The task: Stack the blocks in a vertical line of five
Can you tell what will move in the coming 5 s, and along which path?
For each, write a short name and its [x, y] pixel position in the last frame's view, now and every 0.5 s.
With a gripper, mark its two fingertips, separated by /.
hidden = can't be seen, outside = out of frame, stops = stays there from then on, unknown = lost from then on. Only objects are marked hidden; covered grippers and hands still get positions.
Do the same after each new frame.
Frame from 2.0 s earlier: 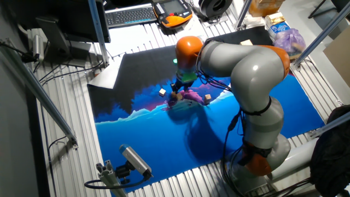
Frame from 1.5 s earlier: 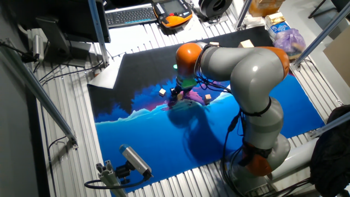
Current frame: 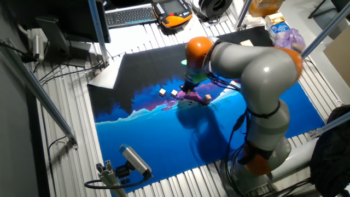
small wooden cube: [189, 92] [199, 92] [204, 94] [205, 94] [205, 95] [206, 95] stops
gripper: [187, 92]/[191, 90] [197, 92]/[201, 90] [202, 93]/[206, 92] [202, 93]/[206, 92] [202, 93]/[206, 92] [206, 94]/[211, 92] stops

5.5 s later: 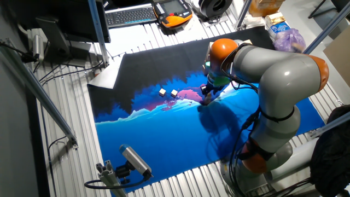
gripper: [205, 95]/[213, 93] [202, 94]/[210, 92] [196, 94]/[203, 93] [196, 95]/[197, 95] stops

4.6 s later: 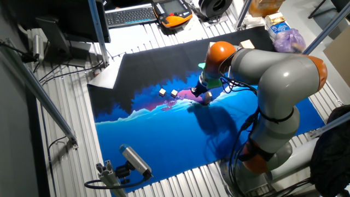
gripper: [196, 95]/[196, 95] [196, 95]/[196, 95] [190, 91]/[190, 91] [181, 88]/[181, 88] [175, 88]/[177, 88] [171, 89]/[178, 90] [170, 90]/[181, 92] [170, 90]/[180, 93] [169, 90]/[177, 92] stops

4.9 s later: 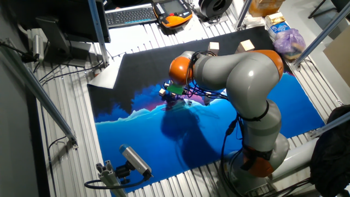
small wooden cube: [174, 94] [174, 93] [177, 92] [188, 90] [194, 87] [198, 86] [202, 85] [209, 85] [209, 86] [210, 87] [212, 89]
gripper: [170, 90]/[177, 93] [171, 91]/[176, 92] [175, 90]/[179, 91] [185, 90]/[190, 90] [193, 84]/[198, 83] [194, 84]/[198, 83] [199, 83]/[204, 82] [205, 83]/[210, 82] [206, 85]/[211, 84] [206, 85]/[211, 84] [209, 87]/[213, 86]

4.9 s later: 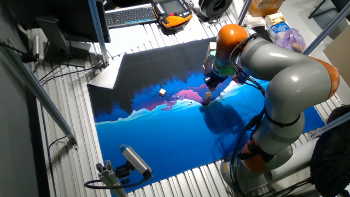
gripper: [209, 87]/[214, 86] [207, 90]/[211, 89] [207, 90]/[211, 89] [207, 91]/[211, 90] [207, 91]/[211, 90] [205, 91]/[213, 90] [203, 88]/[214, 87] [200, 87]/[206, 87] [202, 87]/[202, 87] stops

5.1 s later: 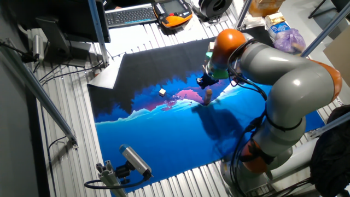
gripper: [202, 87]/[202, 87] [202, 87]/[202, 87] [198, 86]/[199, 86] [184, 85]/[190, 86] [173, 88]/[181, 89] [171, 91]/[176, 91] [172, 91]/[172, 91] [164, 89]/[169, 91] [159, 89]/[167, 91] stops

